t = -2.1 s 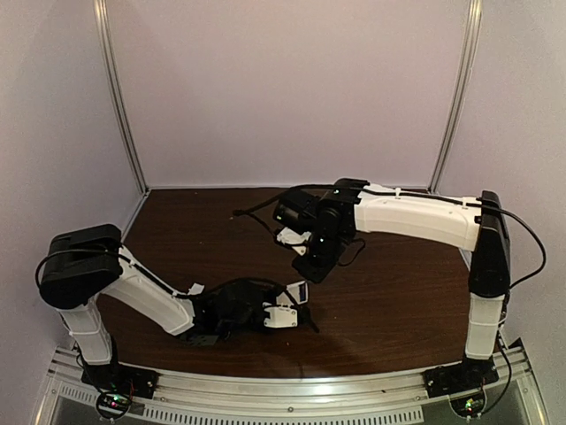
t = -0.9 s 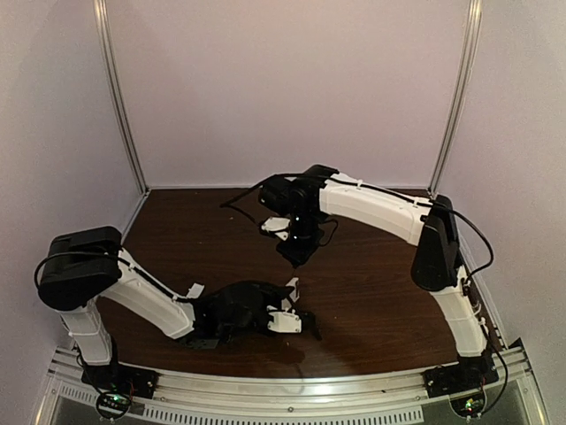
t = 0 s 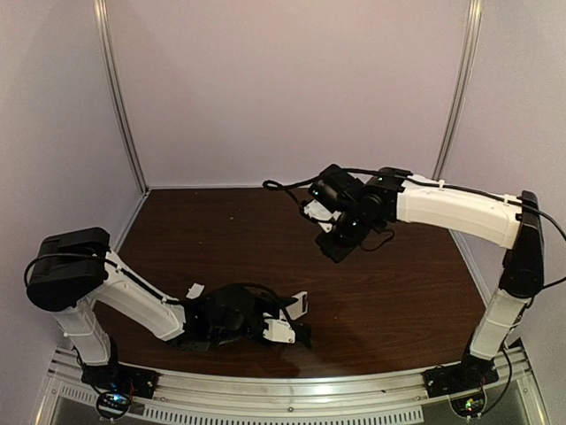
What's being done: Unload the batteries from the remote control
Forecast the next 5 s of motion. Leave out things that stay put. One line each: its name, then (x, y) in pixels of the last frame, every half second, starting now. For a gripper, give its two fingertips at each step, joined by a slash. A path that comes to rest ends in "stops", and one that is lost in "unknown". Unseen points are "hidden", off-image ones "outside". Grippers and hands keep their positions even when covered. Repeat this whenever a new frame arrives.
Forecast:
yellow-handled screwdriver: hidden (340, 272) (331, 286) (331, 297) (332, 297) (328, 300) (325, 303) (323, 305) (321, 301) (319, 301) hidden
robot's right gripper: (329, 251)/(332, 248) (339, 271)/(342, 267) (325, 288)/(329, 286) (325, 297)/(329, 296) (326, 297)/(331, 296) (321, 300)/(326, 299) (321, 304)/(325, 303) (320, 305)/(324, 305) (317, 301)/(322, 300) (314, 301)/(319, 300) (311, 300)/(316, 299)

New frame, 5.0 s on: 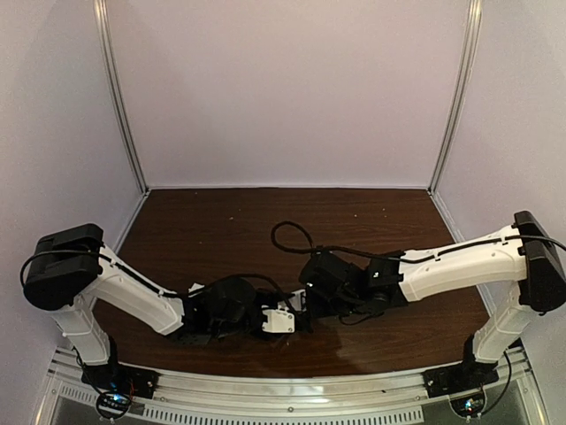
white remote control: (285, 305) (286, 306) (286, 306) (278, 307) (275, 303) (271, 299) (267, 298) (273, 296) (275, 298) (276, 302) (277, 305)
yellow-handled screwdriver: hidden hidden (332, 297) (351, 280) (356, 270) (354, 268) (348, 270) (344, 274) (329, 283) (324, 292) (324, 300)
blue-purple battery: (304, 302) (317, 333) stops
blue battery: (302, 301) hidden (304, 302) (297, 303) (294, 299) (290, 293) (285, 293) (294, 294) (295, 298) (296, 304) (298, 307)
robot's left gripper: (292, 296)/(293, 318) (294, 297)/(294, 320) (294, 297)/(294, 319) (285, 299)/(286, 321) (279, 294)/(281, 317) (271, 291)/(276, 313) (267, 283)/(273, 306) (278, 282)/(281, 305) (280, 287)/(282, 310) (279, 291)/(280, 315) (282, 294)/(282, 318)
robot's right gripper: (311, 300)/(316, 300) (315, 302)/(320, 301) (327, 293)/(332, 292) (350, 280)/(354, 278) (355, 270)/(359, 268) (353, 268)/(357, 267) (347, 271)/(351, 269) (346, 274)/(350, 272) (332, 282)/(335, 280) (325, 292)/(328, 290) (322, 301)/(325, 299)

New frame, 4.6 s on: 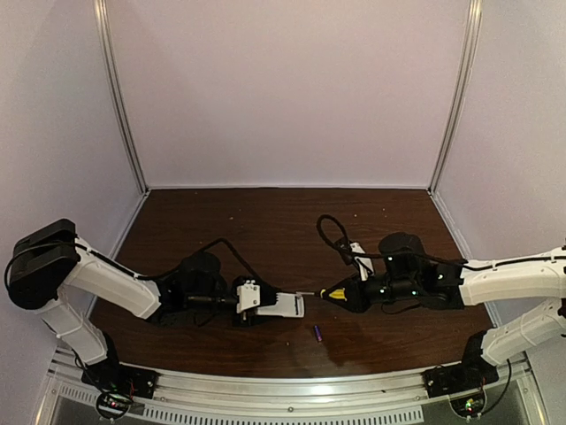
white remote control: (276, 304) (278, 305) (277, 307) (277, 306) (278, 306) (277, 300) (280, 299) (285, 302) (288, 305) stops
yellow-handled screwdriver: (324, 294) (325, 303) (325, 302) (325, 302) (325, 302) (324, 298) (327, 298) (332, 303) stops
blue battery: (296, 305) (298, 308) (298, 310) (298, 309) (298, 308) (297, 303) (300, 302) (306, 306) (303, 307) (300, 319) (309, 355)
robot's right gripper: (324, 295)/(327, 293) (323, 303)/(325, 302) (326, 304)/(329, 303) (326, 304)/(328, 303) (324, 303)/(326, 303) (320, 300)/(321, 300) (323, 296)/(325, 296) (328, 306)/(330, 305) stops

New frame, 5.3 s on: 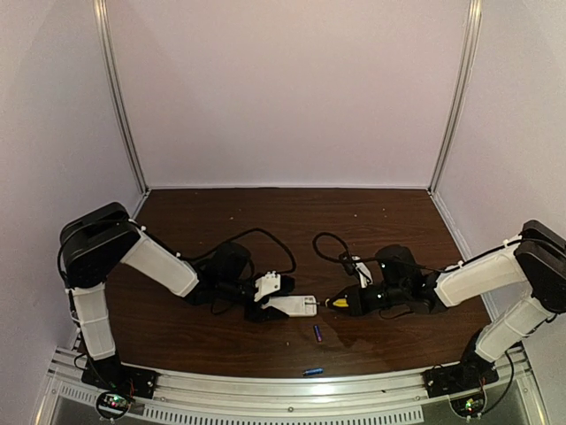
yellow-handled screwdriver: (331, 303) (325, 293) (339, 259) (364, 259) (368, 266) (364, 272) (361, 276) (358, 281) (358, 284) (364, 283) (367, 282)
robot's left gripper: (287, 297)/(287, 317) (281, 296)/(281, 320) (272, 278)/(278, 313) (240, 247)/(262, 278) (212, 233)/(242, 258) (208, 232)/(239, 256) (205, 231)/(236, 255) (204, 230)/(236, 254) (205, 230)/(237, 254) (196, 222)/(229, 244) (192, 223)/(224, 242)
robot's right gripper: (327, 305)/(330, 304) (323, 295)/(325, 294) (337, 259)/(340, 258) (372, 260)/(376, 259) (364, 261)/(368, 261) (360, 269)/(365, 269) (358, 272)/(363, 272) (355, 276)/(361, 275) (352, 276)/(360, 275) (353, 256)/(364, 255) (355, 227)/(386, 225)

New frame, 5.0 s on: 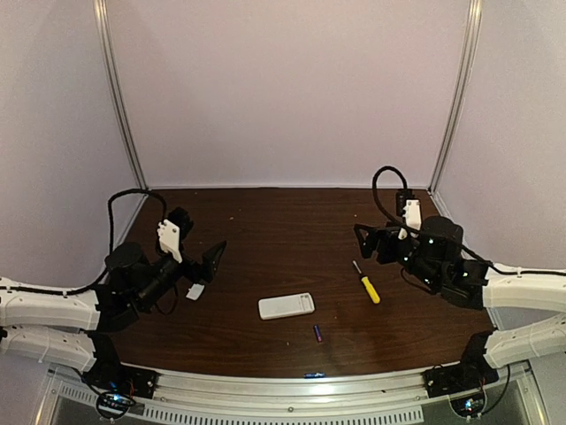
robot's left gripper: (192, 223)/(224, 242) (184, 213)/(219, 229) (137, 210)/(172, 219) (127, 222)/(160, 229) (124, 229)/(154, 236) (126, 227)/(155, 233) (123, 228)/(152, 232) (126, 225)/(154, 229) (128, 225)/(156, 230) stops
robot's right gripper: (355, 227)/(386, 225) (371, 206)/(406, 207) (397, 209)/(432, 205) (410, 211)/(446, 209) (413, 214)/(447, 214) (421, 217)/(454, 221) (421, 226)/(453, 226) (424, 227)/(456, 229) (422, 225)/(453, 226) stops

